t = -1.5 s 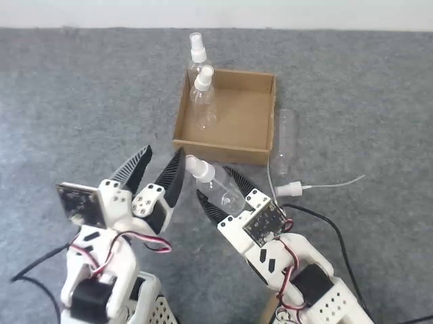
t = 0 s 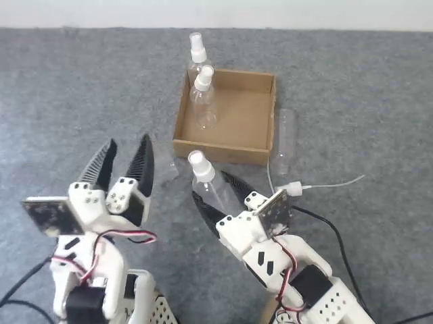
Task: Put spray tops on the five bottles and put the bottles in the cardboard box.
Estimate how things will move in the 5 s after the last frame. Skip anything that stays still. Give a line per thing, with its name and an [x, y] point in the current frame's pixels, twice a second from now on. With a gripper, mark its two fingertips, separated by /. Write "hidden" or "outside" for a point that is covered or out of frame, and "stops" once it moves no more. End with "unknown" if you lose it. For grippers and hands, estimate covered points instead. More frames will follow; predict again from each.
clear bottle with spray top: [211, 183] [214, 184] [217, 185] [220, 184] [225, 182] [237, 177] [255, 166] [256, 153] [242, 135] [221, 115] [212, 118]
left gripper: [112, 139]/[147, 134] [140, 144]/[172, 145] [168, 150]/[198, 156] [160, 150]/[190, 155] [129, 146]/[159, 145] [106, 151]/[136, 146] [102, 162]/[129, 155] stops
right gripper: [192, 191]/[221, 171] [195, 194]/[224, 171] [198, 196]/[226, 171] [201, 193]/[230, 170] [205, 187]/[235, 168] [216, 177]/[248, 164] [233, 163]/[267, 154] [233, 151]/[270, 139] [217, 135]/[256, 120] [197, 115]/[229, 101] [190, 119]/[221, 105]

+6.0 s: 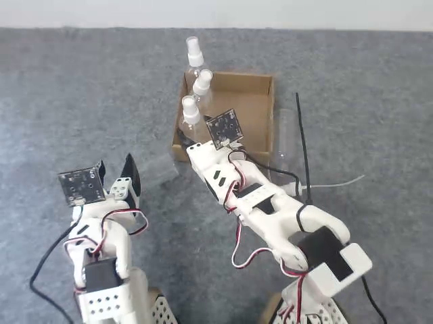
clear bottle without top: [286, 141] [286, 141] [286, 141] [286, 141] [286, 141] [286, 141] hidden hidden hidden hidden [297, 138]
left gripper: [102, 160]/[129, 153] [102, 160]/[129, 153] [102, 160]/[129, 153] [102, 160]/[129, 153] [98, 161]/[125, 154] [88, 164]/[116, 155] [84, 165]/[112, 156] stops
right gripper: [177, 128]/[205, 115] [179, 128]/[206, 115] [181, 135]/[215, 122] [180, 142]/[217, 127] [189, 143]/[226, 129] [206, 144]/[242, 130] [237, 144]/[273, 133] [277, 143]/[315, 137] [285, 141]/[320, 137] [284, 139]/[316, 136] [285, 137]/[313, 135]

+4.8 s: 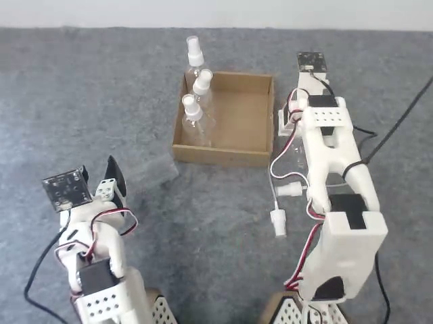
clear bottle without top: [297, 139] [297, 138] [298, 137] [309, 131] [314, 157] [326, 165] [315, 180] [319, 179] [328, 174] [337, 169] [332, 172]
white spray top with tube: [275, 205] [275, 205] [275, 205] [275, 205] [275, 205] [275, 205] [267, 207] stops
white spray top with tube: [312, 186] [312, 186] [312, 186] [312, 186] [312, 186] [312, 186] [302, 219] [300, 227] stops
right gripper: [284, 137]/[314, 135] [285, 136]/[312, 135] [287, 136]/[312, 134] [296, 137]/[323, 138] [301, 175]/[328, 175] [313, 190]/[339, 192] [299, 215]/[327, 212] [300, 207]/[331, 206] [306, 191]/[340, 193] [313, 174]/[349, 181] [314, 174]/[343, 187]

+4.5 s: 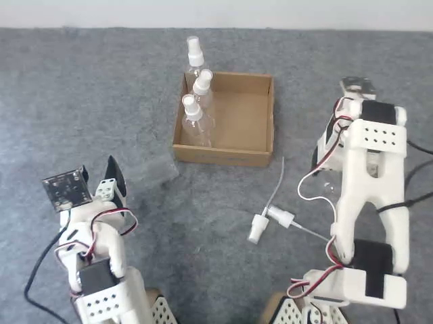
clear bottle without top: [337, 169] [332, 172] [327, 175] [323, 178] [322, 179] [322, 189] [316, 197] stops
right gripper: [313, 174]/[349, 181] [314, 174]/[343, 187] [316, 175]/[336, 193] [315, 173]/[328, 200] [315, 172]/[327, 201] [315, 178]/[329, 201] [309, 174]/[329, 193] [310, 172]/[331, 187] [308, 179]/[333, 183] [310, 182]/[329, 182] [312, 189]/[337, 182]

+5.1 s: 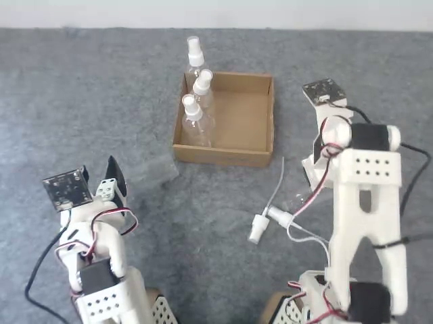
clear bottle without top: [316, 197] [316, 197] [317, 198] [320, 201] [324, 204] [325, 205] [325, 206] [325, 206] [326, 206] stops
right gripper: [312, 191]/[339, 182] [314, 199]/[335, 180] [319, 208]/[334, 182] [321, 214]/[334, 187] [324, 220]/[335, 191] [322, 221]/[337, 194] [319, 220]/[339, 195] [319, 219]/[340, 195] [322, 220]/[338, 194] [326, 220]/[339, 194] [328, 220]/[340, 194]

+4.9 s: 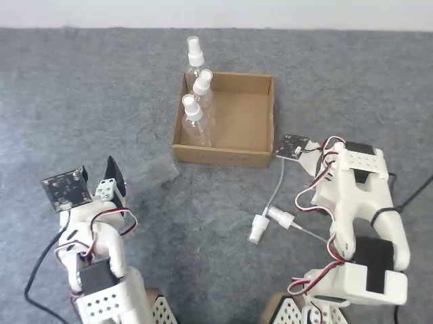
clear bottle without top: [329, 206] [328, 206] [326, 206] [325, 207] [304, 218] [281, 225] [261, 221] hidden hidden hidden [304, 158]
white spray top with tube: [267, 207] [267, 207] [267, 207] [267, 207] [257, 211] [243, 216] [226, 218] stops
white spray top with tube: [301, 228] [301, 228] [301, 228] [301, 228] [282, 243] [264, 253] [251, 249] stops
left gripper: [83, 165]/[110, 155] [83, 165]/[110, 155] [83, 165]/[110, 155] [83, 165]/[110, 155] [81, 166]/[108, 156] [78, 167]/[105, 157] [76, 168]/[103, 157] [76, 168]/[103, 157] [76, 168]/[103, 157] [90, 168]/[118, 161] [104, 169]/[134, 165]
right gripper: [328, 220]/[340, 194] [325, 220]/[339, 195] [323, 220]/[338, 195] [320, 219]/[336, 196] [301, 234]/[313, 207] [278, 241]/[288, 213] [256, 236]/[271, 211] [246, 221]/[267, 198] [235, 194]/[260, 174] [258, 173]/[288, 159] [281, 152]/[316, 144]

